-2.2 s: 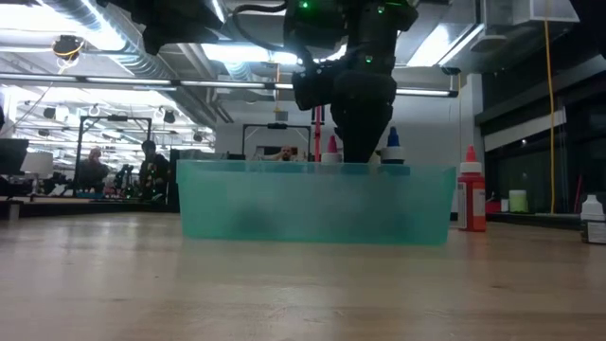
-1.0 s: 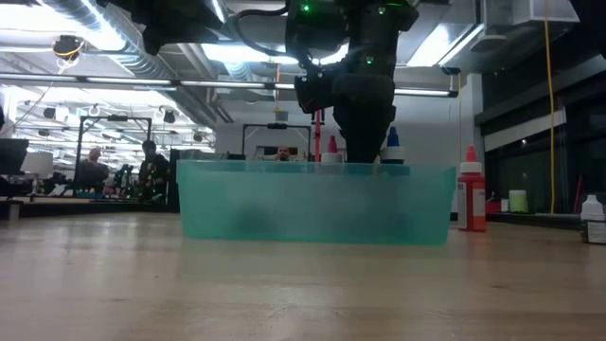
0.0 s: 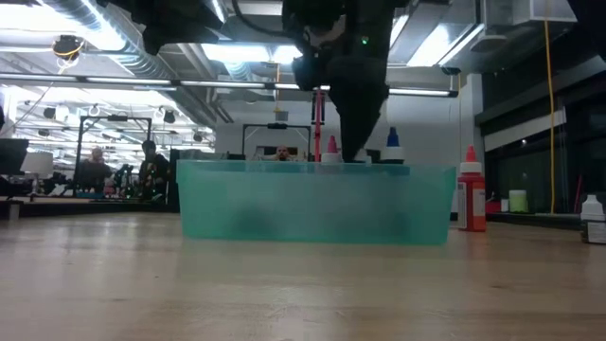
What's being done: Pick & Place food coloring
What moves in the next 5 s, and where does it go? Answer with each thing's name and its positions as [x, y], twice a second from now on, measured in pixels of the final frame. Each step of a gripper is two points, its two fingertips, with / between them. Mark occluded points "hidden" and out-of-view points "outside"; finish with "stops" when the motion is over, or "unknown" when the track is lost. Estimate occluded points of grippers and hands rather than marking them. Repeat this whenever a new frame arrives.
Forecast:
robot's left gripper: [220, 41]/[223, 28] [220, 40]/[223, 28] [220, 41]/[222, 28] [220, 40]/[223, 28] [220, 40]/[223, 28] [220, 40]/[223, 28] [217, 46]/[219, 35] [215, 51]/[217, 41] [212, 55]/[215, 46] [212, 55]/[215, 46] [205, 65]/[206, 57]
robot's right gripper: [347, 155]/[351, 158] [349, 99]/[351, 103] [432, 38]/[429, 47] outside/[490, 18] [546, 45]/[533, 82] [549, 46]/[529, 82] [515, 66]/[492, 89] [573, 35]/[543, 69] [589, 82]/[566, 107] [553, 59]/[542, 92] outside

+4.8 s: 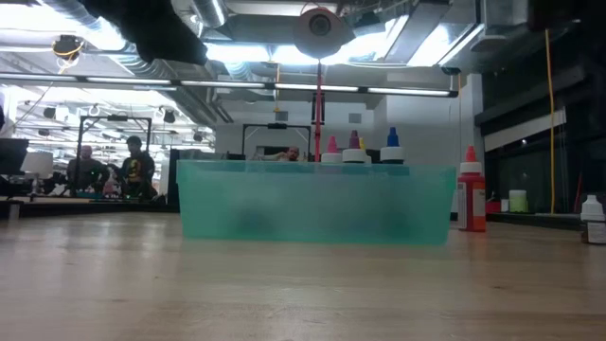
robot's left gripper: [208, 62]/[208, 53] [205, 66]/[206, 58] [206, 65]/[207, 56] [207, 64]/[208, 54] [206, 64]/[208, 54] [206, 64]/[208, 54] [206, 64]/[208, 54] [206, 62]/[208, 50] [235, 24]/[231, 6] outside [322, 3]/outside
robot's right gripper: outside/[604, 115] outside outside outside outside outside outside outside [523, 29]/[522, 43] [391, 10]/[391, 23] [348, 26]/[349, 35]

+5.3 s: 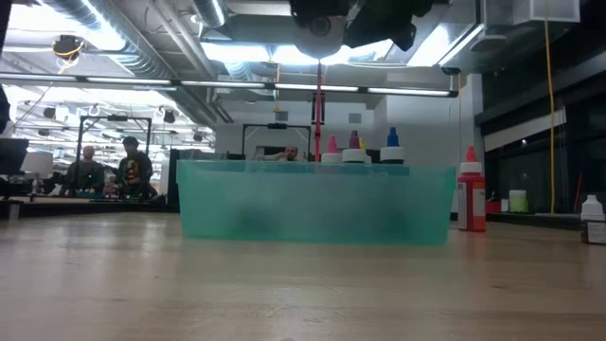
small white-capped food coloring bottle: [347, 36] [348, 36] [348, 37] [349, 37] [351, 36] [352, 27] hidden hidden [287, 49] [318, 122] [325, 161]
robot's left gripper: [347, 10]/outside [358, 19]/[356, 1] [357, 20]/[355, 7] [359, 30]/[358, 20] [360, 27]/[359, 21] [354, 4]/outside outside outside [289, 30]/[286, 25] [318, 118]/[317, 114] [325, 156]/[324, 153]
robot's right gripper: [348, 30]/[349, 38] [349, 31]/[349, 39] [350, 33]/[350, 40] [351, 35]/[351, 43] [351, 36]/[352, 43] [354, 36]/[355, 47] [388, 43]/[391, 50] [398, 13]/[401, 26] outside outside outside

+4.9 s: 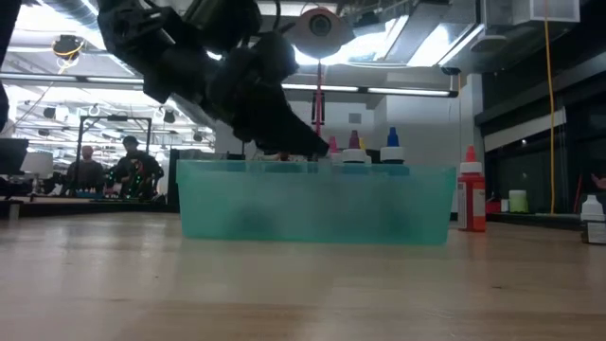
robot's left gripper: [326, 149]/[326, 146] [322, 174]/[321, 172] [321, 176]/[319, 175] [319, 178]/[318, 176] [314, 187]/[313, 186] [316, 194]/[315, 193] [316, 195]/[314, 193] [319, 188]/[317, 185] [316, 149]/[314, 145] [278, 79]/[281, 72] [257, 11]/outside
robot's right gripper: outside outside outside outside outside outside outside outside outside outside/[419, 7] [411, 41]/[412, 51]

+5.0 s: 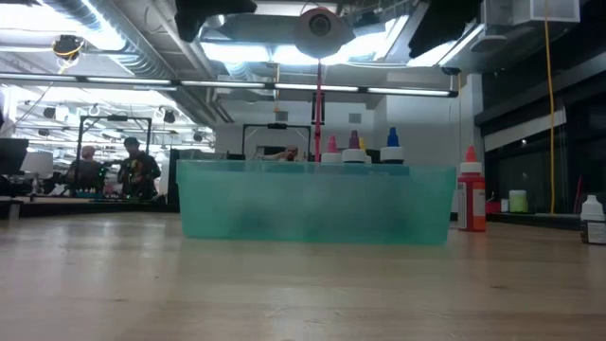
robot's left gripper: [257, 11]/outside outside outside [237, 0]/outside [254, 9]/[257, 3] [260, 19]/[263, 12] [260, 19]/[264, 12] [260, 23]/[264, 17] stops
robot's right gripper: [411, 41]/[412, 51] [419, 78]/[430, 85] [414, 134]/[431, 139] [401, 128]/[416, 129] [409, 138]/[416, 140] [413, 152]/[423, 158] [428, 163]/[441, 167] [435, 182]/[449, 185] [435, 199]/[449, 202] [428, 219]/[443, 220] [432, 225]/[443, 225]

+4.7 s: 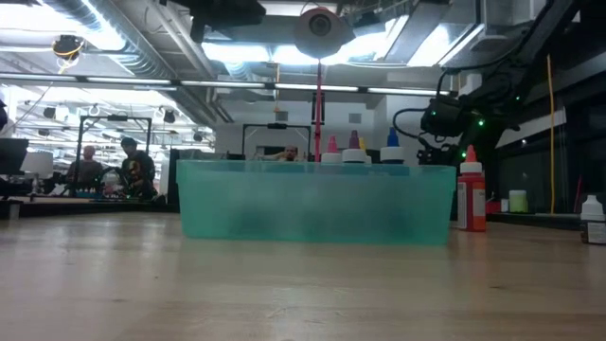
small white-capped food coloring bottle: hidden hidden hidden hidden hidden hidden [392, 107] [362, 96] [333, 86] [319, 81] [320, 81]
robot's left gripper: [263, 21]/[266, 15] [263, 24]/[267, 18] [263, 25]/[267, 18] [263, 25]/[266, 19] [259, 39]/[263, 33] [257, 68]/[260, 61] [280, 67]/[282, 58] [306, 60]/[308, 46] [314, 66]/[316, 54] [316, 65]/[318, 55] [322, 81]/[324, 73]
robot's right gripper: [430, 224]/[444, 224] [429, 222]/[438, 223] [429, 222]/[436, 223] [431, 223]/[435, 223] [426, 214]/[430, 215] [418, 163]/[419, 164] [389, 99]/[389, 101] [347, 93]/[347, 95] [320, 85]/[320, 88] stops

